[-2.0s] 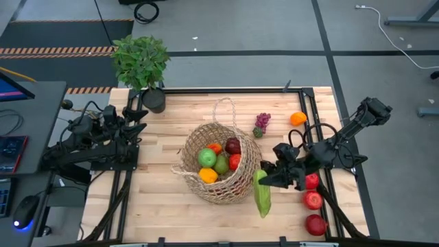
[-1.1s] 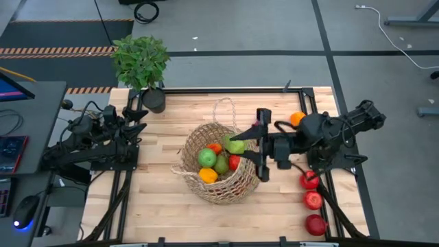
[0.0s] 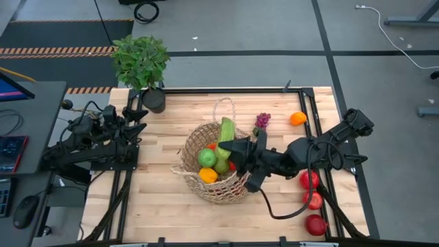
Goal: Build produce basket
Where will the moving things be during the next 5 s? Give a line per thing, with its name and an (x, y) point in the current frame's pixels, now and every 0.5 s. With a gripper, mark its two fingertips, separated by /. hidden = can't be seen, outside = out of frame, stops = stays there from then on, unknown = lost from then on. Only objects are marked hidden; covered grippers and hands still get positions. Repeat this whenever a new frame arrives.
long green gourd: (225, 139) (217, 119) (208, 132) (201, 148) (199, 152) hidden hidden hidden hidden hidden hidden
robot's right gripper: (216, 150)/(219, 144) (210, 121)/(215, 111) (200, 134)/(203, 128) (196, 155)/(199, 148) (196, 158)/(198, 150) (199, 161)/(202, 147) (254, 176)/(253, 160) (292, 206)/(289, 188) (319, 204)/(318, 186) (318, 205)/(318, 185) (318, 213)/(319, 192)

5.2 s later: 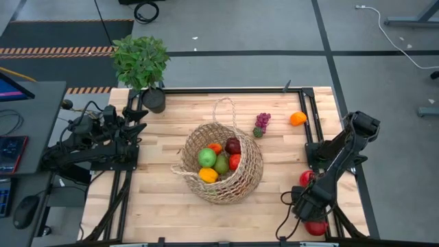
red apple: hidden hidden hidden hidden (243, 179) (226, 164) (229, 174) (223, 155) (204, 136) (194, 143) (206, 148)
robot's right gripper: (316, 212)/(318, 192) (315, 204)/(316, 186) (307, 201)/(308, 184) (281, 198)/(281, 179) (243, 194)/(238, 170) (235, 183)/(221, 160) (238, 190)/(223, 167) (225, 172)/(218, 146) (203, 147)/(209, 124) (197, 148)/(195, 131) (214, 159)/(209, 142)

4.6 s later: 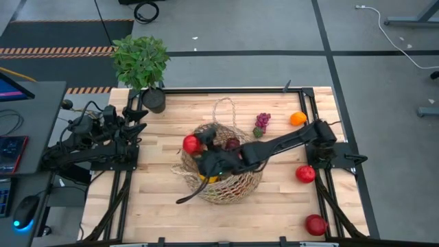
red apple: (193, 144) (210, 149) (214, 143) (219, 138) stops
robot's right gripper: (199, 149)/(196, 134) (217, 161)/(213, 143) (225, 165)/(223, 145) (215, 154)/(216, 132) (252, 166)/(250, 144) (301, 219)/(294, 194) (316, 230)/(311, 208) (313, 232)/(307, 210) (316, 237)/(310, 216) (319, 236)/(311, 216) (308, 220)/(302, 201)

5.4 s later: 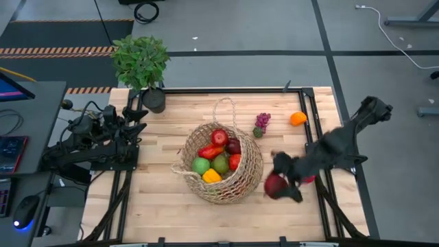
dark red pomegranate: (276, 186) (252, 132) (234, 101) (221, 111) (213, 129) (207, 144) (204, 140) (198, 128) (202, 144) (206, 151) (205, 150)
robot's right gripper: (271, 197)/(268, 179) (248, 123)/(243, 111) (237, 90)/(235, 88) (203, 105)/(205, 105) (203, 139)/(210, 121) (203, 156)/(200, 136) (198, 146)/(195, 126) (192, 136)/(192, 118) (198, 158)/(199, 137) (204, 165)/(205, 146) (205, 152)/(207, 132)

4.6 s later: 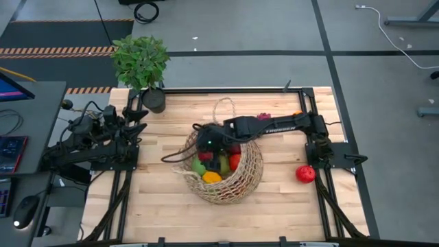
robot's right gripper: (202, 164)/(204, 145) (212, 148)/(215, 128) (256, 152)/(256, 132) (283, 168)/(286, 150) (299, 179)/(299, 162) (304, 183)/(304, 166) (304, 185)/(304, 167) (296, 188)/(297, 170) (301, 187)/(305, 170) (299, 191)/(305, 175) (303, 190)/(308, 173)

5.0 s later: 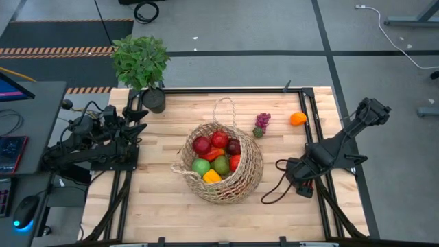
bright red pomegranate: (303, 178) (302, 180) (301, 182) (299, 184) (296, 186) (293, 187) (279, 187) (259, 181) (249, 158) (241, 132) (235, 110)
robot's right gripper: (303, 190)/(308, 173) (305, 184)/(311, 166) (305, 192)/(310, 174) (306, 191)/(311, 174) (297, 195)/(301, 178) (294, 195)/(297, 180) (279, 198)/(281, 181) (258, 187)/(264, 181) (243, 160)/(240, 161) (243, 125)/(232, 128) (234, 124)/(235, 100)

